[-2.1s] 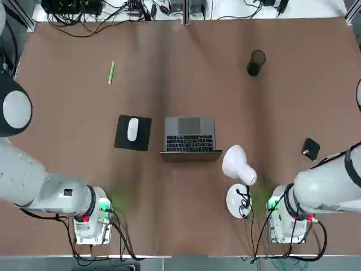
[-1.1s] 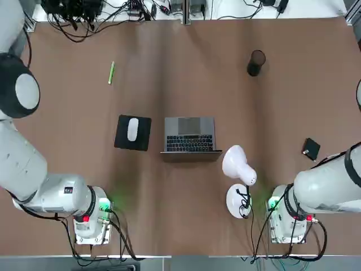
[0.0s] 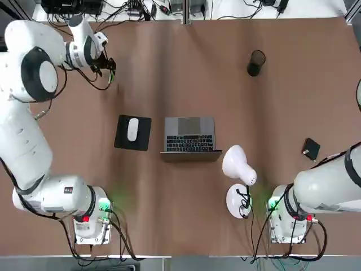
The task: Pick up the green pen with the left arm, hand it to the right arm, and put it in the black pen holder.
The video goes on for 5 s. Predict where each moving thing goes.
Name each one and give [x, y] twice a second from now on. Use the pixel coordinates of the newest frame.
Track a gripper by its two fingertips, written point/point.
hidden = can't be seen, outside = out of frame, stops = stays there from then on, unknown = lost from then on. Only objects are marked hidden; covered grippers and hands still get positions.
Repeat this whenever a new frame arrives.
green pen: [112, 73] [112, 73] [112, 73] [110, 64] [113, 28] [125, 17] [148, 19] [166, 24] [175, 24] [183, 23] [187, 22]
left gripper: [102, 76]/[115, 75] [103, 81]/[114, 78] [109, 82]/[113, 81] [108, 75]/[111, 73] [108, 42]/[111, 41] [119, 30]/[122, 28] [141, 29]/[143, 27] [158, 33]/[161, 31] [166, 34]/[170, 31] [174, 34]/[178, 32] [178, 33]/[181, 31]
right gripper: outside outside outside outside outside outside outside [225, 13]/[224, 2] [213, 17]/[210, 4] [201, 21]/[197, 7] [195, 22]/[191, 9]

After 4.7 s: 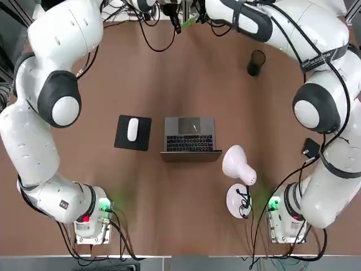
green pen: [187, 23] [187, 22] [188, 21] [187, 21] [191, 20] [210, 21] [238, 24] [253, 28] [257, 36] [257, 41] [258, 46]
left gripper: [178, 34]/[181, 32] [178, 33]/[181, 30] [178, 33]/[181, 30] [178, 33]/[182, 31] [164, 32]/[168, 29] outside outside outside outside outside outside
right gripper: [196, 23]/[192, 8] [195, 21]/[191, 9] [194, 19]/[192, 14] [194, 18]/[192, 15] [199, 14]/[197, 11] [217, 12]/[215, 9] [241, 12]/[239, 9] [254, 16]/[253, 13] [257, 24]/[255, 22] [258, 30]/[256, 27] [259, 35]/[256, 33]

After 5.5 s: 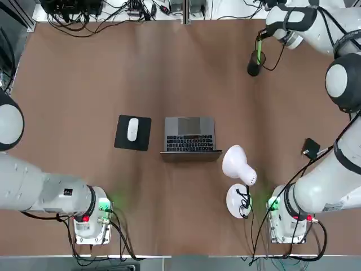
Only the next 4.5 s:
green pen: [259, 51] [258, 54] [257, 60] stops
right gripper: [260, 40]/[257, 38] [258, 45]/[256, 43] [254, 47]/[253, 42] [257, 33]/[255, 28] [259, 19]/[257, 14] outside outside outside outside outside

